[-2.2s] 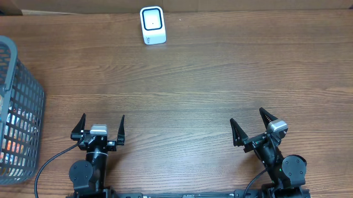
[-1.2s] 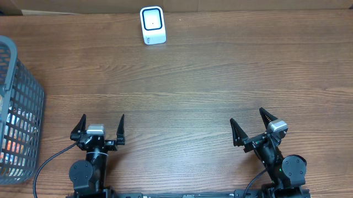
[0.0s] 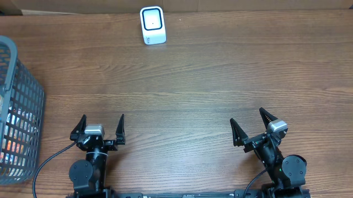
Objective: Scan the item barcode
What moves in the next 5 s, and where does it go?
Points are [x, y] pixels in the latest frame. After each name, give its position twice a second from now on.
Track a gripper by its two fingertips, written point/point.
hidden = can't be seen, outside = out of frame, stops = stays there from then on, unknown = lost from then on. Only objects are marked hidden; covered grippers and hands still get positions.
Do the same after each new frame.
robot's left gripper: [86, 116]/[117, 116] [85, 115]/[116, 116] [81, 111]/[114, 112] [85, 92]/[117, 94] [92, 85]/[122, 86] [92, 90]/[122, 88] [44, 77]/[79, 62] outside outside outside [4, 172]/[12, 144]

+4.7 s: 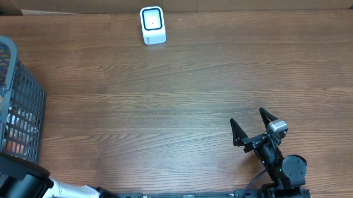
orange tissue pack: [12, 147] [15, 148] [22, 150] [23, 150] [23, 150] [23, 150] [23, 150] [23, 150] [23, 150] [14, 140] hidden
robot's left gripper: outside/[3, 139] [3, 171]/[11, 143] [10, 164]/[17, 142] [10, 152]/[10, 152] outside outside [8, 155]/[17, 130] [12, 158]/[22, 135] [20, 156]/[25, 146] [12, 145]/[13, 145] outside

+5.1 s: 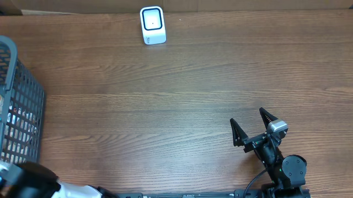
orange tissue pack: hidden hidden [100, 82] [145, 88] [164, 97] [170, 100] stops
robot's left gripper: outside [2, 80]/[2, 80] [104, 68]/[105, 68] [152, 76]/[152, 76] [162, 89]/[178, 93] [163, 87]/[164, 87] [169, 92]/[169, 92] [168, 96]/[168, 96] [167, 79]/[173, 78] [148, 43]/[160, 43] [46, 31]/[60, 24]

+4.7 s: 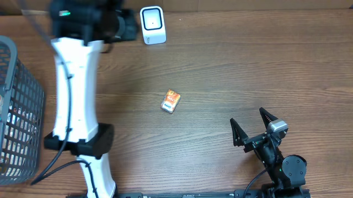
robot's left gripper: [118, 30]/[132, 28] outside/[4, 46] outside outside outside outside outside outside outside outside [41, 63]/[58, 57]

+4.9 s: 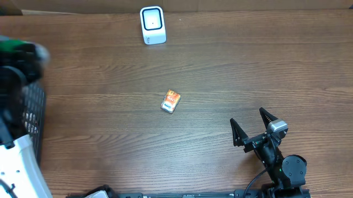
jar with green lid: [23, 54] [82, 74] [141, 95] [147, 95] stops
robot's left gripper: [15, 60]/[33, 52] [107, 76]/[121, 75] [134, 91]/[146, 91] [138, 89]/[151, 89] [135, 88]/[153, 88] [79, 47]/[104, 39] outside outside outside/[0, 104] [7, 136]/[25, 116] [11, 133]/[18, 127]

